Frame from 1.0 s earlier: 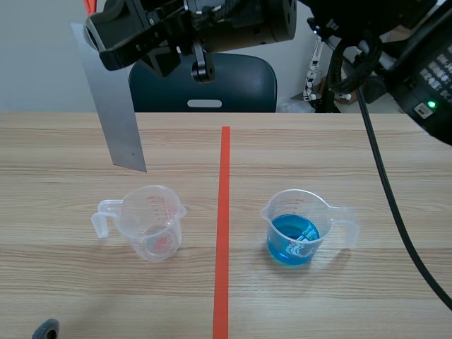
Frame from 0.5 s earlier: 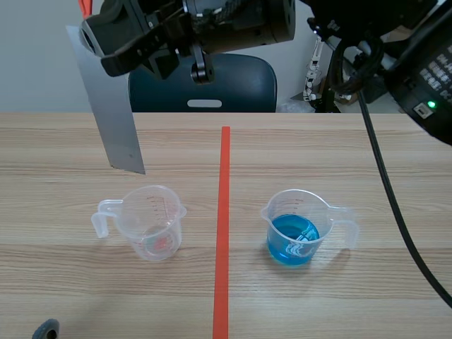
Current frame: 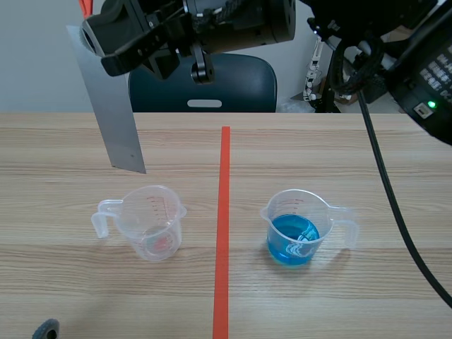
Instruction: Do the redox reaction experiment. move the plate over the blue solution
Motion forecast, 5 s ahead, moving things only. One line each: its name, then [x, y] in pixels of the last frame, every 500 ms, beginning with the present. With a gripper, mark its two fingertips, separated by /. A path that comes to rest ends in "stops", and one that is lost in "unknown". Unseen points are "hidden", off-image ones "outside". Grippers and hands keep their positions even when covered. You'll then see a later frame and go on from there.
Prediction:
gray metal plate: [111, 100] [114, 106] [174, 106] [257, 86] [325, 79] [347, 111] [347, 118] [333, 121] [317, 130] [313, 133] [314, 144]
robot's left gripper: outside/[34, 317] outside/[34, 317] outside/[1, 338] outside outside outside [87, 106]/[87, 106] [169, 144]/[169, 144] [219, 165]/[219, 165] [233, 146]/[233, 146] [237, 147]/[237, 147]
robot's right gripper: [93, 36]/[95, 35] [99, 42]/[100, 42] [170, 50]/[172, 49] [271, 13]/[271, 12] outside [367, 62]/[367, 61] [362, 70]/[362, 69] [348, 70]/[349, 69] [321, 90]/[322, 89] [323, 82]/[324, 81] [321, 96]/[321, 94]

